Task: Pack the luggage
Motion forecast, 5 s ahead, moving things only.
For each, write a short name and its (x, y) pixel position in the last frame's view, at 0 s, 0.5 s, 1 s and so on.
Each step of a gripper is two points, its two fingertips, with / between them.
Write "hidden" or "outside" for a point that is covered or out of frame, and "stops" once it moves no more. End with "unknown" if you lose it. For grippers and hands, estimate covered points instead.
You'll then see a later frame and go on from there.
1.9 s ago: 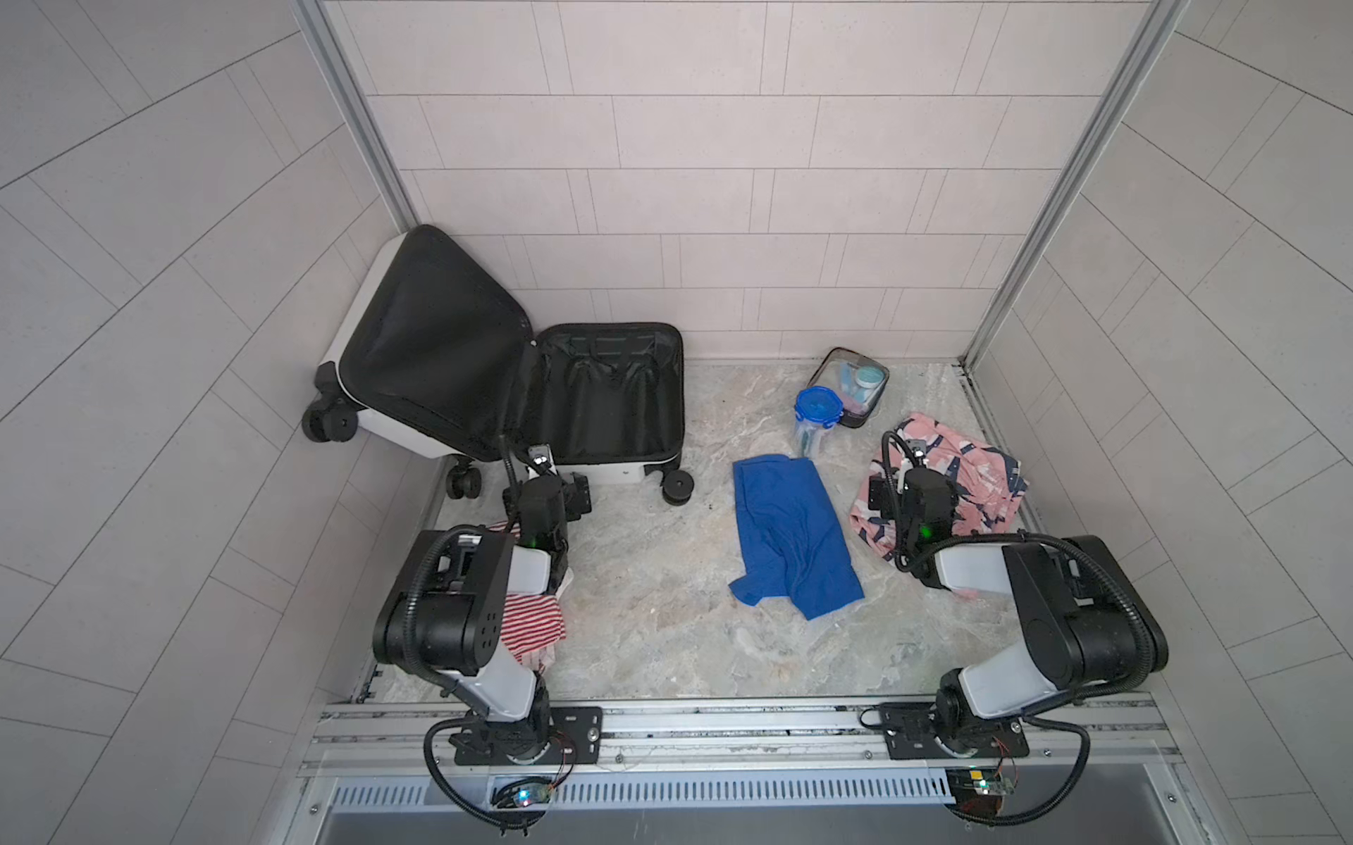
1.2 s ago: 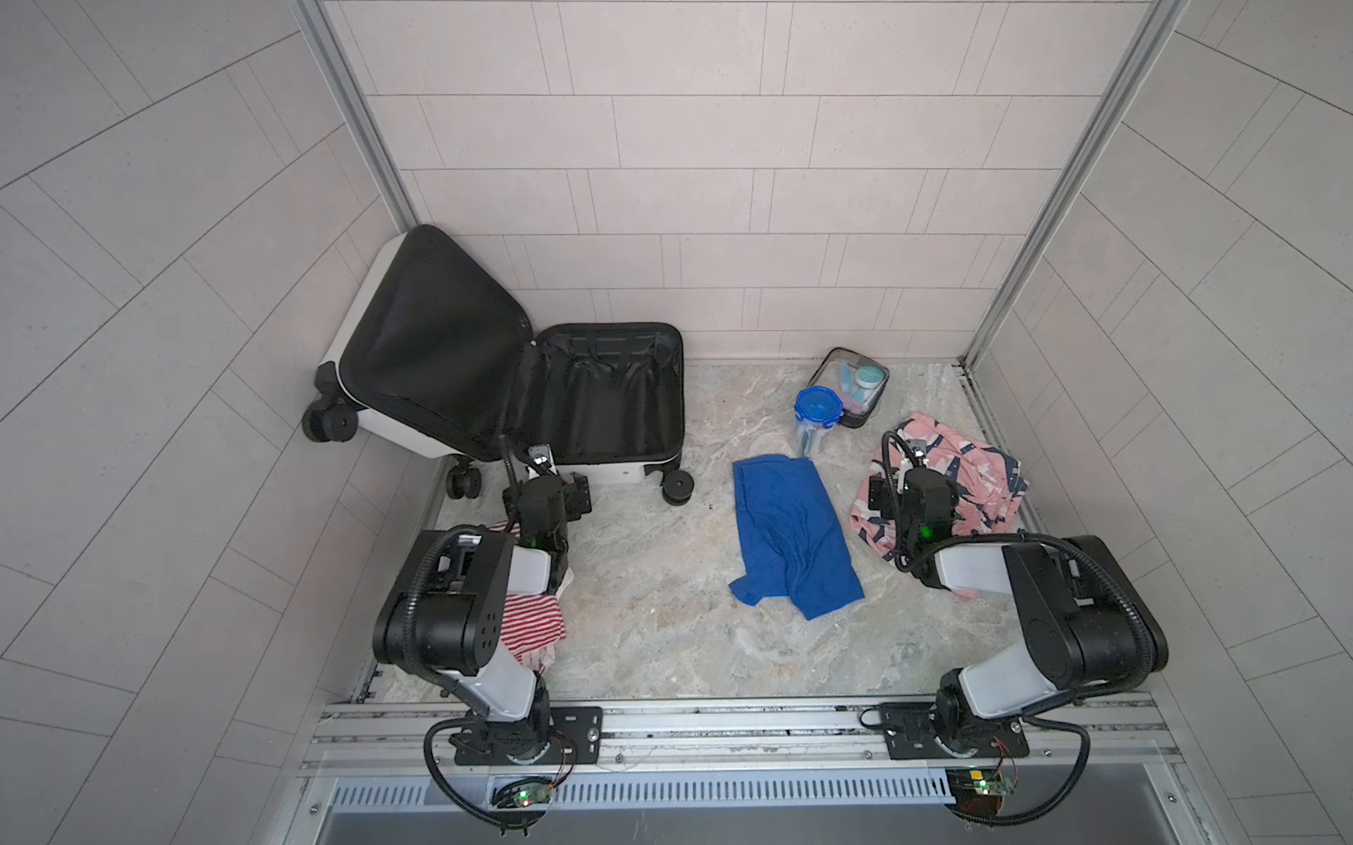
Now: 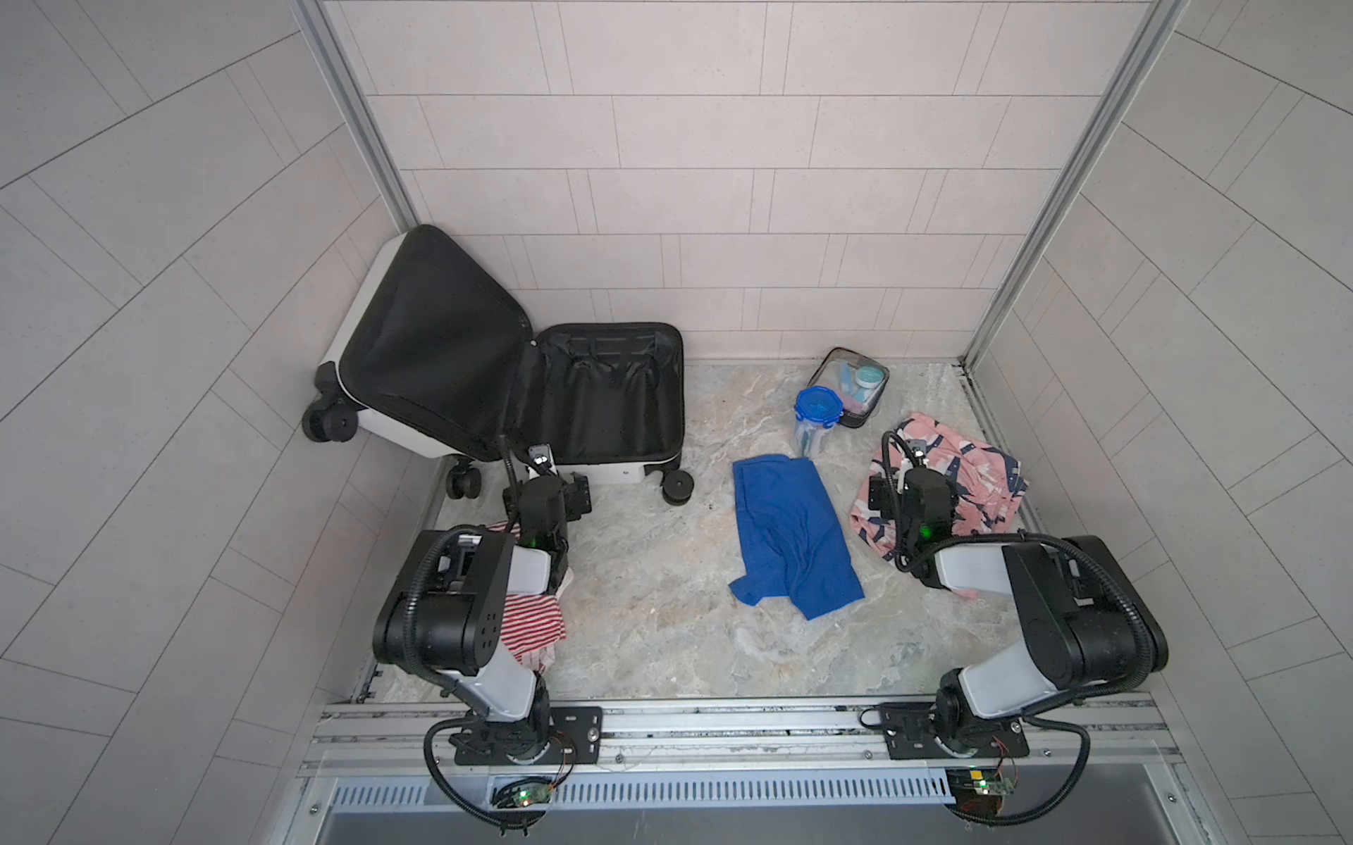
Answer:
blue shirt: (795, 534) (795, 534) (795, 534) (795, 534) (795, 534) (795, 534) (789, 535) (775, 536) (767, 541) (763, 547) (751, 549)
left gripper: (586, 509)/(581, 488) (586, 509)/(581, 488) (586, 509)/(581, 488) (584, 499)/(580, 478) (576, 484)/(565, 459) (598, 517)/(583, 489) (634, 562)/(621, 534) stops
right gripper: (871, 509)/(873, 486) (871, 509)/(873, 486) (871, 509)/(873, 486) (880, 496)/(883, 473) (899, 486)/(906, 458) (861, 525)/(866, 495) (796, 575)/(795, 546) (755, 602)/(751, 574) (739, 610)/(735, 581) (742, 606)/(738, 575) (723, 598)/(717, 567)

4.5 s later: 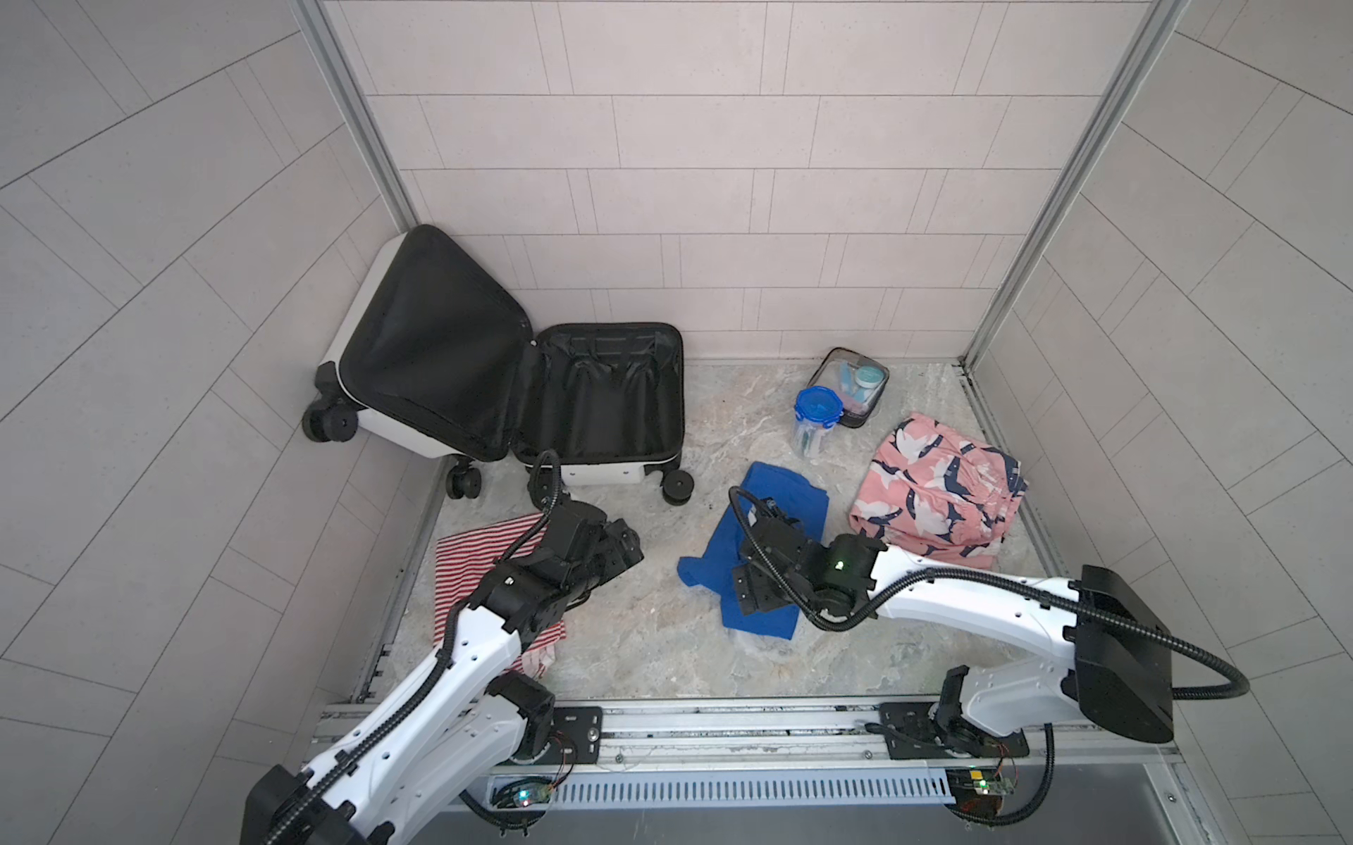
blue shirt: (763, 547) (751, 549) (739, 551) (729, 556) (723, 553) (721, 558) (721, 558) (723, 553) (726, 548) (701, 513) (658, 455)
left gripper: (641, 556)/(626, 528) (639, 561)/(624, 534) (637, 566)/(622, 540) (666, 594)/(651, 568) (670, 596)/(655, 570) (670, 591)/(657, 568) (682, 578)/(673, 556) (695, 565)/(690, 549) (697, 557)/(695, 547) (672, 519)/(670, 511) (633, 459)/(630, 450)
right gripper: (742, 606)/(738, 575) (723, 598)/(717, 567) (703, 590)/(696, 559) (753, 568)/(748, 539) (708, 615)/(702, 585) (744, 562)/(740, 530) (767, 557)/(767, 530) (772, 549)/(773, 532) (766, 540)/(766, 530) (734, 503)/(734, 495) (686, 447)/(686, 439)

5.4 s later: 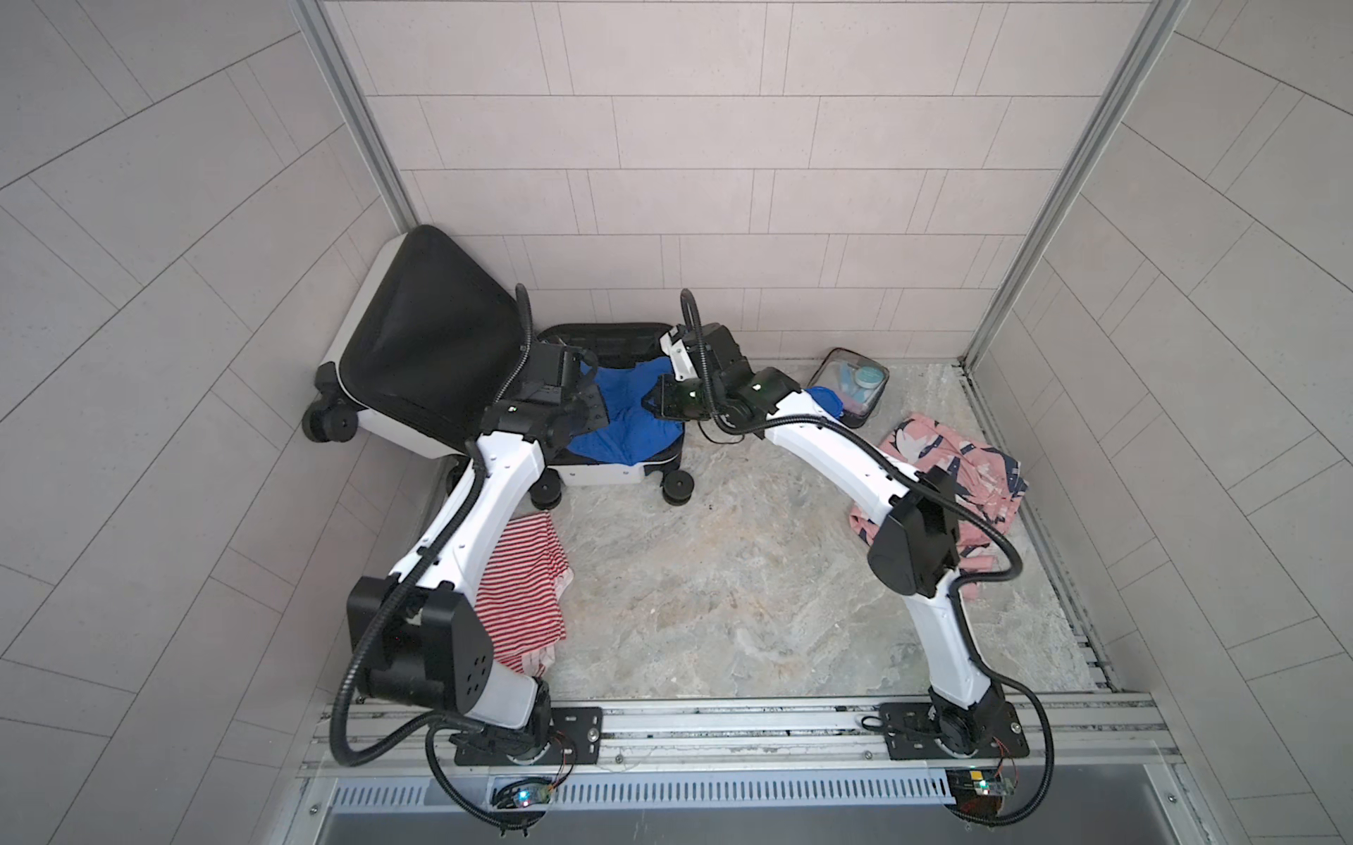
left gripper: (600, 414)/(598, 406) (594, 399)/(592, 391) (592, 406)/(590, 397) (588, 418)/(586, 408) (584, 427)/(577, 403) (581, 428)/(574, 405) (575, 448)/(564, 422) (568, 467)/(555, 440) (563, 493)/(546, 464) (576, 563)/(561, 540) (596, 583)/(581, 561)
right gripper: (645, 406)/(645, 397) (624, 403)/(624, 395) (632, 403)/(632, 395) (630, 412)/(630, 401) (628, 412)/(628, 389) (651, 382)/(651, 355) (681, 415)/(678, 386) (710, 447)/(704, 417) (738, 486)/(729, 455) (730, 557)/(720, 527) (725, 562)/(715, 531)

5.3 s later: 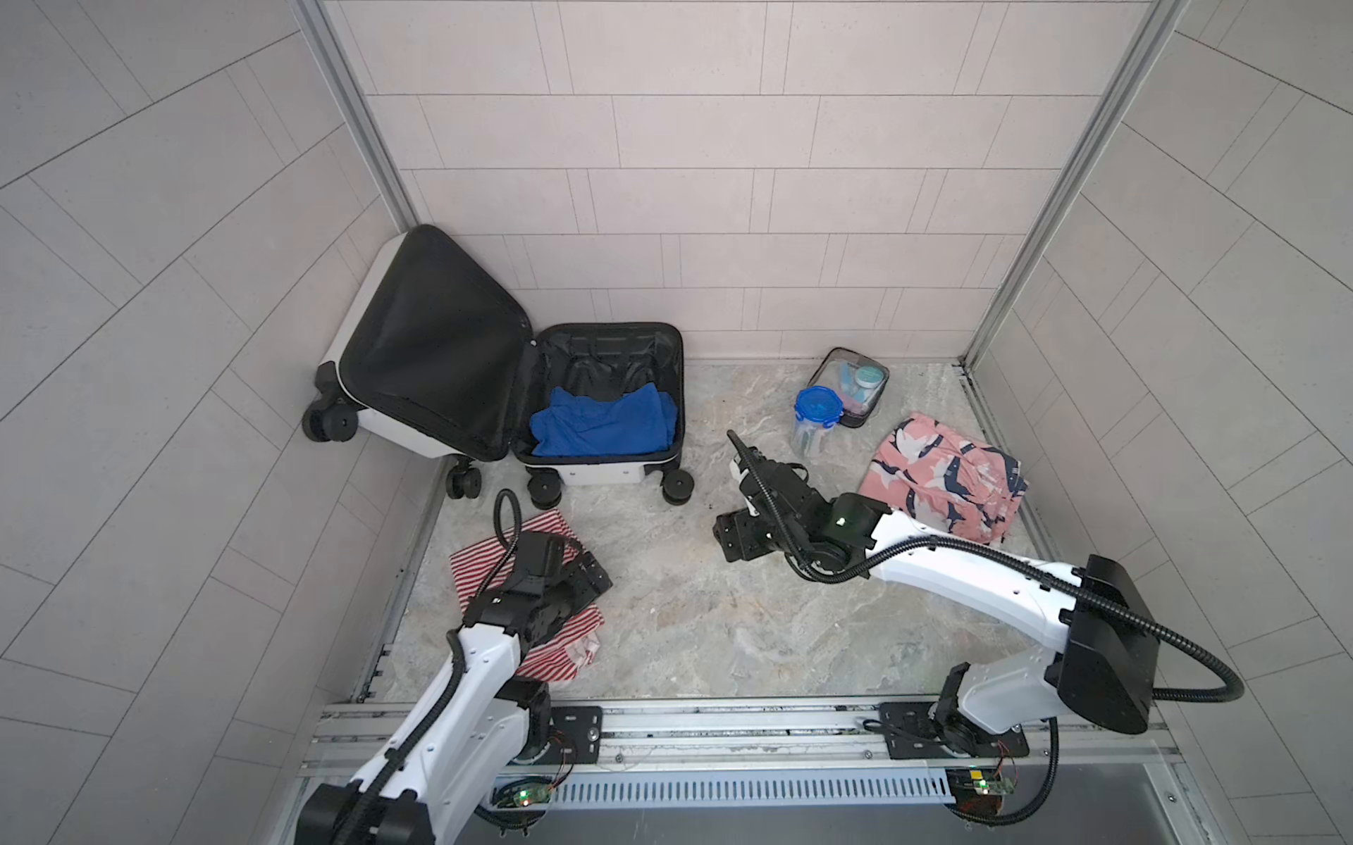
red and white striped shirt: (526, 598) (591, 598) (659, 594) (664, 594) (664, 594) (665, 593) (672, 591) (688, 590) (725, 593) stops
left gripper: (609, 585)/(594, 562) (681, 585)/(670, 558) (756, 585)/(749, 556) (728, 563)/(724, 530) (688, 561)/(685, 530) (655, 562)/(653, 533) (655, 576)/(653, 546) (665, 593)/(664, 565) (703, 622)/(705, 596) (702, 609)/(704, 582) (679, 570)/(672, 541)
right gripper: (725, 556)/(715, 524) (751, 544)/(743, 512) (786, 535)/(784, 503) (783, 562)/(780, 531) (753, 604)/(750, 574) (731, 635)/(727, 607) (741, 618)/(740, 599) (758, 597)/(758, 585) (791, 570)/(791, 558) (799, 572)/(799, 552) (803, 579)/(801, 547)

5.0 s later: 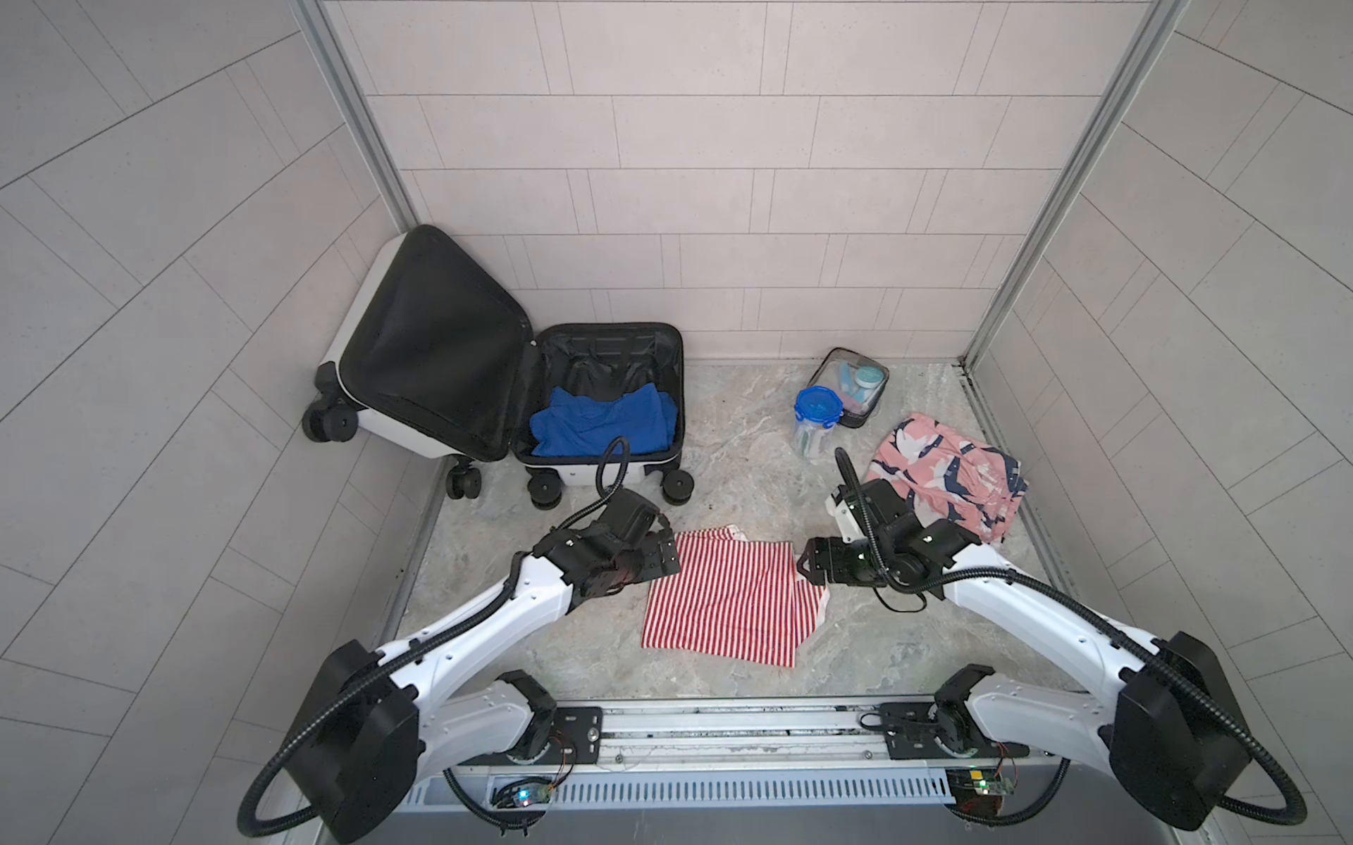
red and white striped shirt: (734, 596) (734, 596) (733, 596) (731, 596) (726, 593) (718, 572) (704, 530) (655, 448) (617, 408) stops
left gripper: (679, 570)/(672, 541) (681, 587)/(676, 558) (689, 577)/(684, 550) (692, 573)/(688, 556) (684, 572)/(684, 563) (682, 552)/(682, 543) (679, 511)/(679, 503) (647, 427)/(647, 418) (602, 387)/(600, 378) (592, 378)/(590, 370) (587, 387)/(585, 378)
right gripper: (803, 579)/(801, 547) (797, 604)/(797, 572) (784, 603)/(786, 575) (772, 594)/(774, 576) (772, 578)/(772, 570) (760, 558)/(760, 550) (746, 520)/(746, 511) (689, 439)/(689, 431) (649, 391)/(649, 382) stops

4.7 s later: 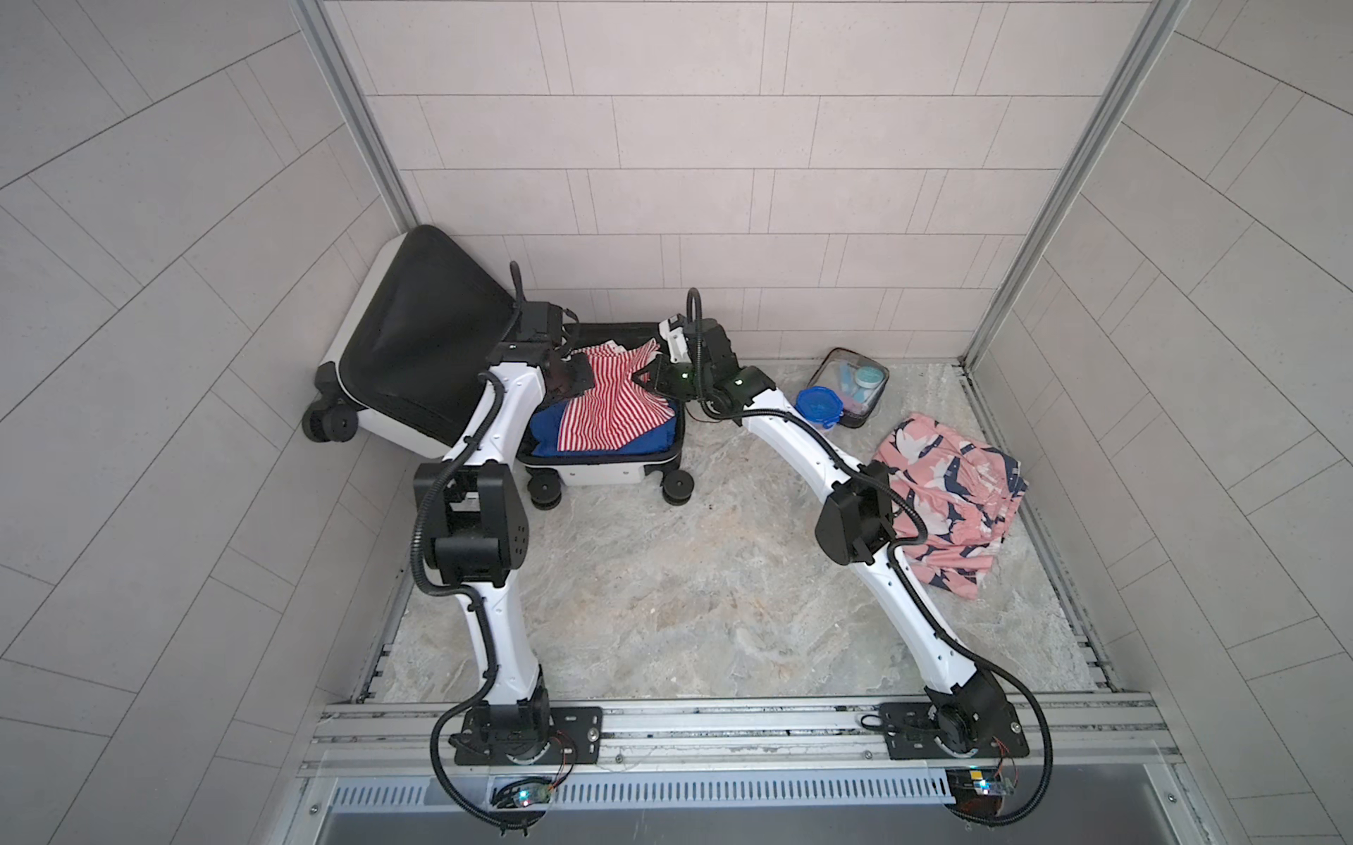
left gripper: (592, 380)/(590, 372) (584, 391)/(582, 382) (581, 399)/(579, 387) (580, 403)/(577, 383) (577, 402)/(573, 378) (565, 389)/(561, 363) (573, 394)/(567, 369) (603, 430)/(595, 403) (645, 453)/(641, 423) (688, 499)/(686, 467) (731, 559)/(729, 527)
right gripper: (634, 382)/(634, 374) (643, 396)/(643, 387) (647, 404)/(647, 392) (649, 404)/(649, 383) (658, 395)/(656, 368) (679, 397)/(675, 368) (721, 423)/(717, 391) (805, 457)/(804, 426) (855, 497)/(858, 467) (873, 518)/(878, 491) (868, 527)/(874, 504)

